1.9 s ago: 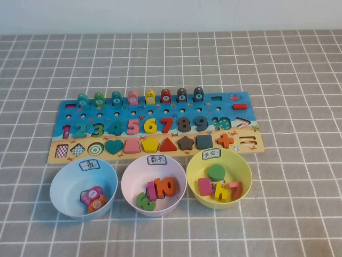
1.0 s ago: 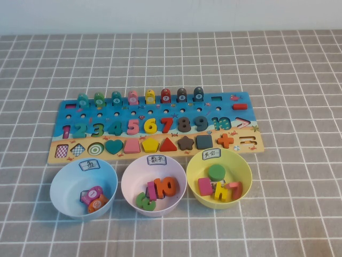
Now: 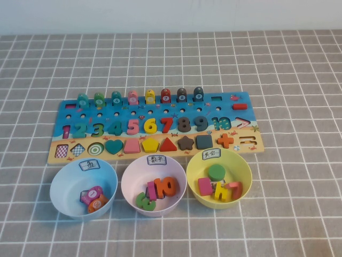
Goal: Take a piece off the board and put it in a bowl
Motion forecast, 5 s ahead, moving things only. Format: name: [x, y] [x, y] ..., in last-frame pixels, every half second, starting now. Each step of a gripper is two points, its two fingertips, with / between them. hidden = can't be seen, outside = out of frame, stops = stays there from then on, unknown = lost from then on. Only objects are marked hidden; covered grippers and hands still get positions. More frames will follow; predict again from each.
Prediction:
robot's left gripper: outside outside [8, 148]/[8, 148] [58, 128]/[58, 128] [99, 136]/[99, 136] [113, 141]/[113, 141] [104, 141]/[113, 153] [103, 138]/[108, 153] [107, 136]/[105, 153] [112, 134]/[110, 151] [114, 138]/[111, 155]

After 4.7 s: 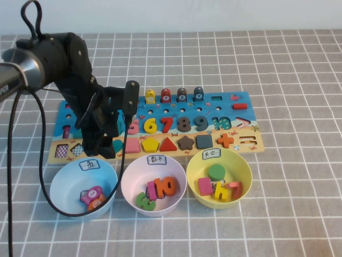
teal heart piece: [114, 146] [114, 146] [114, 146] [114, 146] [114, 146] [113, 146] [113, 146] [112, 146] [108, 131] [100, 122] [91, 156]
robot's left gripper: [113, 138]/[110, 155] [114, 138]/[111, 155] [114, 139]/[112, 156] [113, 137]/[110, 153] [113, 137]/[110, 154] [112, 142]/[110, 153] [112, 141]/[110, 153] [110, 140]/[108, 151] [109, 124]/[107, 136] [91, 109]/[99, 118] [94, 158]/[108, 164]

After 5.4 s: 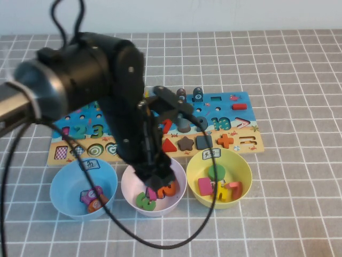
teal heart piece: hidden hidden hidden [214, 180] [210, 180] [207, 180] stops
robot's left gripper: [145, 175]/[155, 186] [209, 161]/[218, 173] [212, 171]/[225, 179] [211, 177]/[223, 186] [203, 174]/[215, 183] [200, 175]/[220, 188] [184, 132]/[187, 134] [115, 139]/[115, 140] [74, 166]/[74, 167] [91, 142]/[91, 142] outside

